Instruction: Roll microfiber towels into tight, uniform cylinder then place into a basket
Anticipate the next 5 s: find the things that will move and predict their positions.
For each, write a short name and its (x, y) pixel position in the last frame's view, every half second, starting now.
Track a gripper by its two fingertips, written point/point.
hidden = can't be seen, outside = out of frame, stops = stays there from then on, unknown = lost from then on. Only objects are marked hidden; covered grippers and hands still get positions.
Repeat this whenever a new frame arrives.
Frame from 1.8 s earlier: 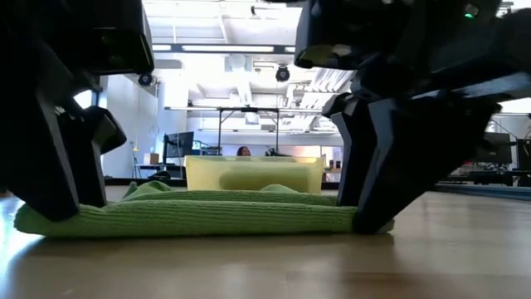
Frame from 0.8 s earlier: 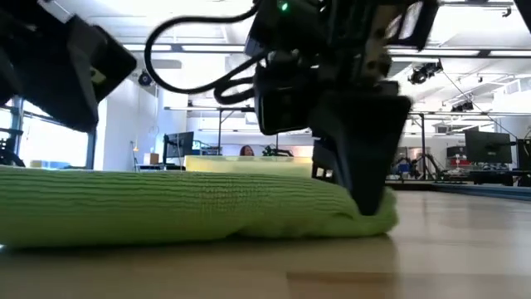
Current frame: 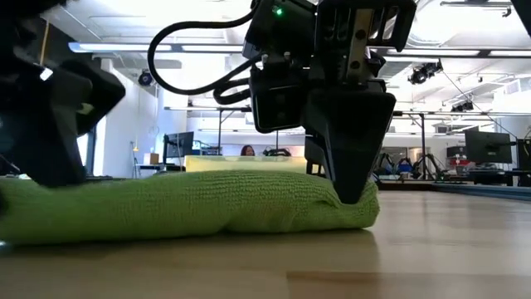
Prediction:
green microfiber towel: (183, 206) (203, 206) (186, 205) (173, 207) (170, 199) (170, 199) (170, 199) (170, 204) (170, 208) (162, 210) (154, 211)
robot's left gripper: (77, 181)/outside (92, 223)/(72, 228) outside (18, 226)/(18, 224) outside (7, 240)/(7, 238) (8, 239)/(8, 237) (8, 238)/(8, 237) outside outside outside
robot's right gripper: (347, 203)/(347, 203) (348, 202)/(348, 202) (346, 196)/(346, 196) (334, 206)/(334, 206) (361, 116)/(337, 142) (335, 109)/(302, 100) (313, 179)/(284, 155) (301, 189)/(292, 180) (325, 223)/(324, 223) (303, 212)/(303, 213) (313, 264)/(313, 264)

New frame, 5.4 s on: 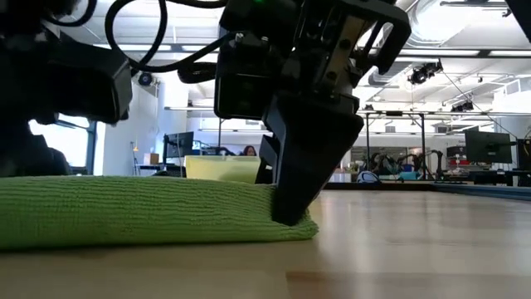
green microfiber towel: (148, 212) (142, 206) (141, 205) (141, 205) (141, 208) (144, 208) (139, 192) (137, 198) (135, 199) (135, 195) (136, 194)
robot's right gripper: (305, 264)/(305, 264) (301, 263)/(301, 263) (292, 258)/(292, 258) (281, 254)/(281, 254) (279, 253)/(279, 253) (277, 252)/(277, 252) (320, 128)/(292, 159) (248, 152)/(220, 132) (239, 202)/(219, 181) (262, 216)/(253, 207) (347, 222)/(314, 207)

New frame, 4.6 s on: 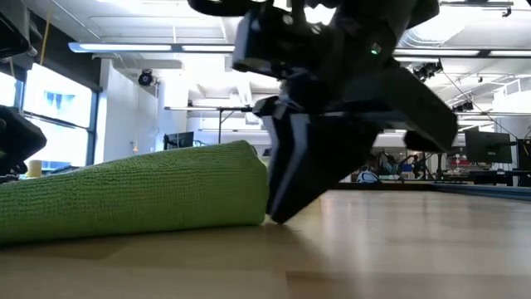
robot's right gripper: (276, 220)/(267, 212) (361, 202)/(319, 190) (241, 146)/(211, 125) (271, 226)/(244, 202) (322, 166)/(298, 154) (238, 169)/(216, 148) (288, 223)/(265, 200) (260, 123)/(242, 120) (232, 181)/(224, 167) (238, 208)/(229, 192) (242, 243)/(242, 242)

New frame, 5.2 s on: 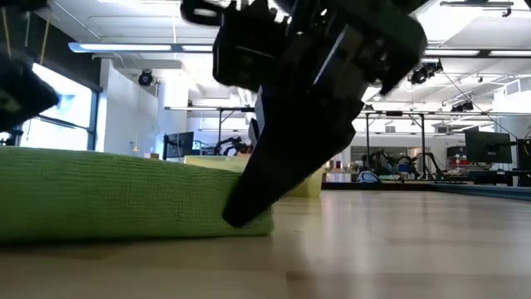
green microfiber towel: (127, 197) (131, 197) (134, 201) (139, 208) (140, 204) (140, 205) (129, 209) (130, 203) (130, 198) (135, 194) (140, 199)
robot's left gripper: outside outside outside outside outside outside outside outside outside (25, 87)/outside outside
robot's right gripper: (250, 252)/(250, 252) (249, 225)/(249, 225) (243, 221)/(243, 221) (234, 208)/(234, 214) (318, 141)/(299, 156) (232, 170)/(221, 160) (242, 231)/(226, 211) (245, 244)/(238, 235) (251, 233)/(250, 233) (257, 217)/(257, 219) (259, 218)/(259, 220)

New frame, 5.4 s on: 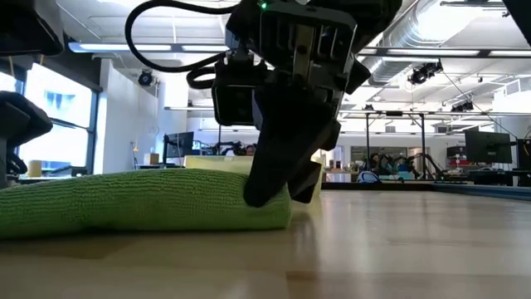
green microfiber towel: (144, 203) (132, 193) (127, 198) (126, 208) (116, 211) (113, 207) (110, 199) (106, 190) (109, 192) (109, 192) (118, 206)
robot's right gripper: (250, 205)/(251, 218) (252, 95)/(250, 102) (205, 31)/(199, 39) (202, 187)/(193, 176) (223, 240)/(195, 217) (211, 253)/(205, 245) (209, 234)/(209, 235) (215, 237)/(215, 237) (223, 239)/(223, 239) (221, 235)/(221, 236) (216, 232)/(216, 233)

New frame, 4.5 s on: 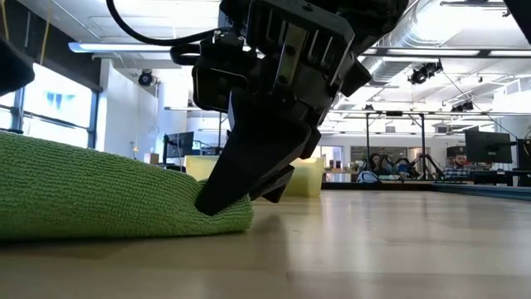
green microfiber towel: (109, 192) (118, 206) (121, 209) (120, 207) (110, 213) (112, 209) (122, 197) (131, 200) (129, 200) (124, 195) (120, 189)
robot's right gripper: (221, 235)/(221, 236) (216, 232)/(216, 233) (242, 134)/(222, 147) (192, 145)/(170, 129) (193, 232)/(175, 204) (201, 256)/(199, 252) (226, 255)/(226, 256) (224, 239)/(225, 240) (207, 215)/(207, 223) (254, 123)/(228, 132) (244, 164)/(213, 139)

